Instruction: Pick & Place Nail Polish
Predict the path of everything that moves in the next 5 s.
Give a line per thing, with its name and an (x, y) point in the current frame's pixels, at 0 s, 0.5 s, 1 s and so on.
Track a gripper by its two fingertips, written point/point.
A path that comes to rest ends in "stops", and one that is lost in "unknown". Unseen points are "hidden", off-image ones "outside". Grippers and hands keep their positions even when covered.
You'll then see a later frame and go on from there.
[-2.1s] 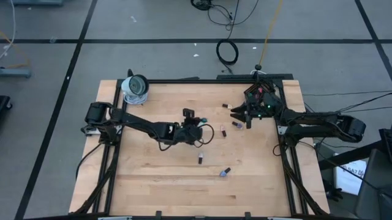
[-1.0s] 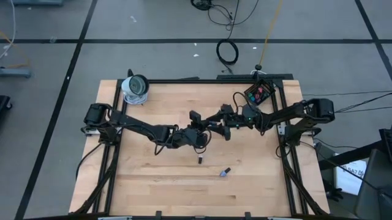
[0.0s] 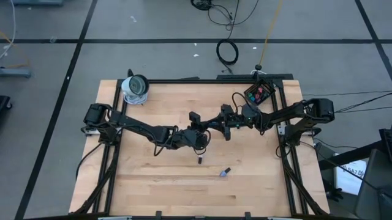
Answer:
robot's left gripper: (209, 122)/(209, 124) (210, 121)/(210, 126) (212, 126)/(214, 140) (201, 129)/(200, 145) (189, 117)/(189, 132) (183, 111)/(185, 124) (183, 110)/(185, 123) (183, 110)/(185, 123) (183, 110)/(185, 123) (183, 110)/(185, 122) (185, 117)/(186, 127)
robot's right gripper: (206, 125)/(206, 123) (206, 125)/(206, 123) (207, 124)/(207, 122) (209, 120)/(209, 118) (218, 114)/(219, 113) (240, 102)/(242, 101) (256, 93)/(258, 92) (259, 88)/(261, 88) (259, 89)/(263, 88) (237, 93)/(240, 91) (227, 119)/(226, 115)

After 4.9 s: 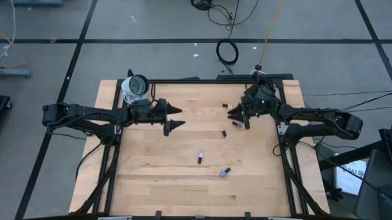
pale lilac nail polish bottle: (200, 158) hidden hidden hidden hidden hidden hidden hidden hidden hidden (198, 125)
robot's left gripper: (183, 111)/(186, 122) (194, 143)/(195, 157) (199, 153)/(206, 164) (189, 151)/(199, 159) (196, 152)/(205, 161) (199, 148)/(201, 162) (202, 149)/(201, 163) (201, 149)/(201, 162) (198, 150)/(198, 161) (200, 153)/(200, 157) (197, 129)/(197, 132)
robot's right gripper: (227, 115)/(227, 112) (226, 120)/(225, 116) (225, 117)/(225, 113) (226, 109)/(226, 105) (228, 103)/(228, 99) stops

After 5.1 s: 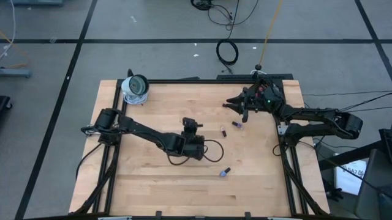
pale lilac nail polish bottle: (198, 125) (200, 119) (203, 120) hidden hidden hidden hidden hidden (212, 114) (225, 107) hidden
robot's left gripper: (197, 123)/(197, 126) (197, 116)/(197, 119) (202, 117)/(203, 121) (201, 115)/(201, 119) (207, 119)/(207, 122) (208, 121)/(208, 124) (208, 121)/(208, 125) (209, 125)/(211, 136) (197, 136)/(196, 150) (178, 118)/(180, 131) (164, 110)/(168, 121)
robot's right gripper: (226, 104)/(226, 100) (216, 113)/(217, 110) (207, 121)/(207, 115) (208, 126)/(206, 119) (203, 126)/(202, 118) (203, 125)/(203, 119) (203, 124)/(203, 121) (204, 120)/(204, 118) (207, 117)/(207, 115) (220, 110)/(221, 108) (243, 95)/(244, 94)

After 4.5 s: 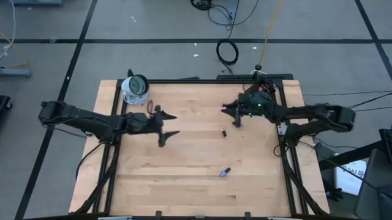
pale lilac nail polish bottle: (225, 107) hidden hidden hidden hidden hidden (264, 92) stops
robot's left gripper: (178, 118)/(180, 131) (164, 110)/(168, 121) stops
robot's right gripper: (220, 110)/(221, 108) (243, 95)/(244, 94) (254, 92)/(257, 91) (255, 92)/(259, 91) (250, 93)/(255, 91) (236, 115)/(237, 110) (234, 125)/(236, 117) (230, 146)/(229, 137) (230, 173)/(227, 165) (228, 175)/(225, 167) (227, 172)/(226, 170)

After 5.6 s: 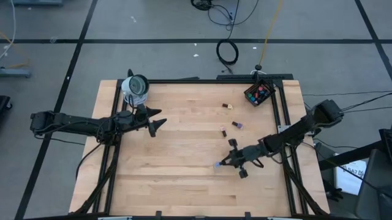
periwinkle nail polish bottle: (220, 164) (232, 173) (257, 185) (267, 190) (267, 190) (267, 190) (251, 181) (230, 170) (226, 145) (232, 112) (251, 94)
robot's right gripper: (222, 165)/(222, 163) (233, 173)/(231, 171) (269, 189)/(266, 188) (268, 190)/(265, 188) (268, 190)/(265, 189) (268, 190)/(265, 189) (267, 190)/(265, 189) (242, 183)/(240, 181) (224, 145)/(224, 143) (231, 113)/(232, 111) (260, 96)/(262, 95)

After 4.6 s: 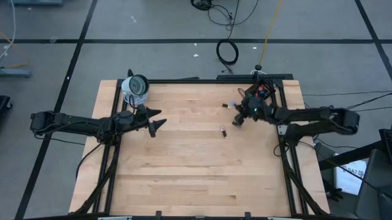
periwinkle nail polish bottle: (233, 105) (255, 92) (253, 94) hidden (254, 94) stops
purple nail polish bottle: (238, 125) (238, 125) (238, 125) (238, 125) (238, 125) (238, 125) (237, 126) (236, 127) (233, 129) (224, 131) (218, 131)
robot's left gripper: (163, 111)/(167, 119) (163, 111)/(167, 120) (163, 111)/(167, 119) (163, 111)/(167, 119) (163, 111)/(167, 119) (163, 111)/(167, 119) (163, 111)/(167, 119) (163, 111)/(167, 119) (163, 111)/(167, 119) (163, 111)/(167, 118) (181, 123)/(182, 131)
robot's right gripper: (235, 107)/(236, 106) (262, 95)/(264, 95) (260, 94)/(264, 93) (240, 106)/(243, 104) (239, 127)/(241, 120) (240, 129)/(242, 122) (238, 128)/(241, 121) (238, 131)/(239, 126) (234, 131)/(234, 127) (225, 134)/(224, 130) (216, 131)/(216, 127)

